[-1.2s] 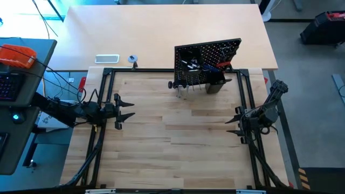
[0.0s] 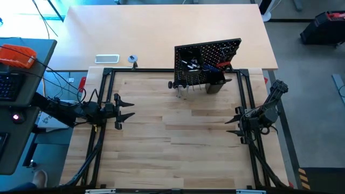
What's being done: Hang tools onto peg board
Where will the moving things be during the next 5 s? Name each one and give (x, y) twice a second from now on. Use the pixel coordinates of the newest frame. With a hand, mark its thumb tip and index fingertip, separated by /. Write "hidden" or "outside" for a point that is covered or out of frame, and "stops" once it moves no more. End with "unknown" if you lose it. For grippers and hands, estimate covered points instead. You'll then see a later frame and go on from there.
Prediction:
human hand: outside (0, 133)/(4, 126) (1, 122)/(6, 113) (5, 119)/(10, 109) (6, 119)/(10, 108) (6, 119)/(11, 108) (6, 119)/(11, 108) (6, 119)/(11, 108) (5, 118)/(10, 108) (3, 118)/(8, 108) (5, 121)/(10, 112)

